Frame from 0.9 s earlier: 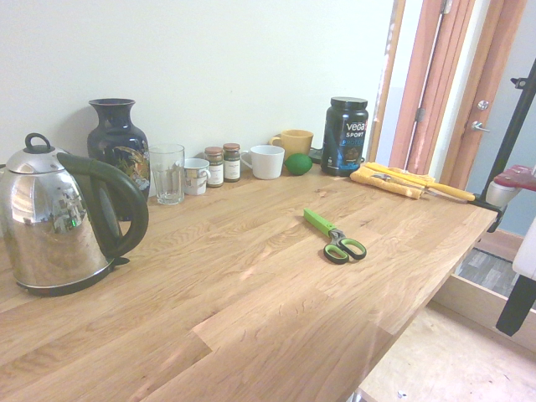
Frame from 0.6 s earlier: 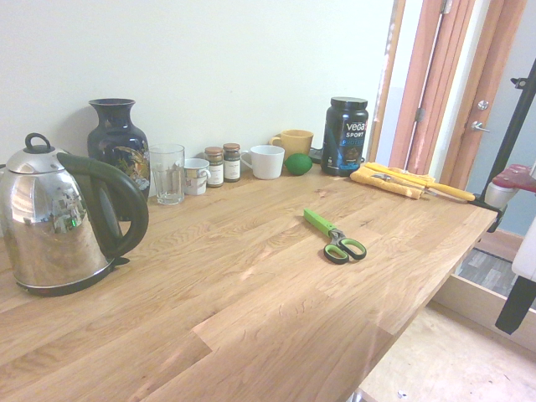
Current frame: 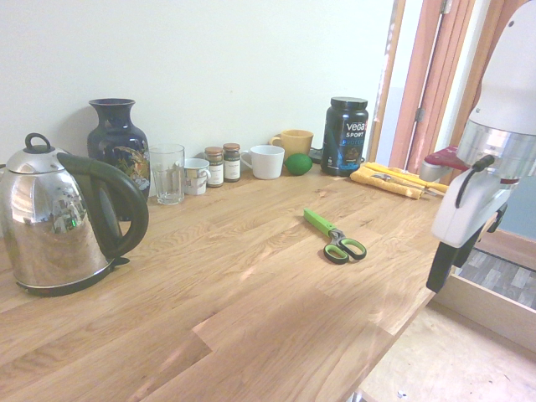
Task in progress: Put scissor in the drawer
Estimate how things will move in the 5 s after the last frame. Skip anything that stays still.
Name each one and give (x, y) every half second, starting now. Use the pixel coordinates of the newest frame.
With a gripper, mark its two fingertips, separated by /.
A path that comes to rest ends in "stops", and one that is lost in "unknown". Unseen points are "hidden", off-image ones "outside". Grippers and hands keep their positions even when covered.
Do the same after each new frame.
green and black scissors: (336, 238) (336, 238) (336, 238) (336, 238) (336, 238) (337, 238) (341, 239) (339, 242) (344, 229) (350, 214) (369, 197)
robot gripper: (433, 290)/(458, 265) (359, 256)/(389, 237) (329, 243)/(364, 230) (327, 241)/(361, 231) (329, 243)/(362, 234) (334, 242)/(357, 235) (339, 241)/(352, 237) (337, 244)/(348, 240) (342, 231)/(352, 227) (348, 216)/(358, 211) (366, 199)/(376, 196)

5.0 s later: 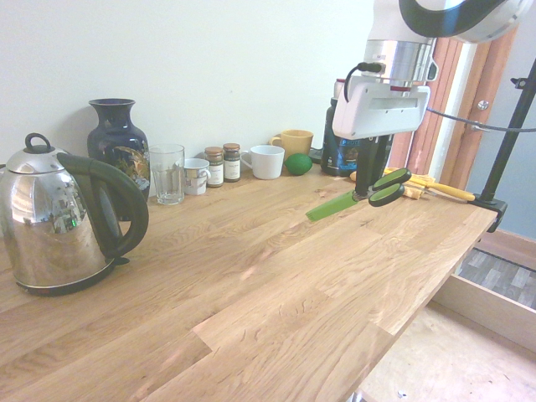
green and black scissors: (363, 194) (421, 216) (473, 247) (502, 271) (524, 290) (533, 321) (527, 349) (518, 375) (512, 392) (504, 398) (492, 398)
robot gripper: (360, 197)/(370, 193) (416, 218)/(427, 214) (469, 248)/(480, 243) (502, 270)/(511, 265) (526, 291)/(534, 285) (533, 322)/(534, 316) (525, 351)/(534, 345) (520, 379)/(529, 373) (516, 397)/(525, 393) (508, 400)/(517, 400) (496, 400)/(505, 400)

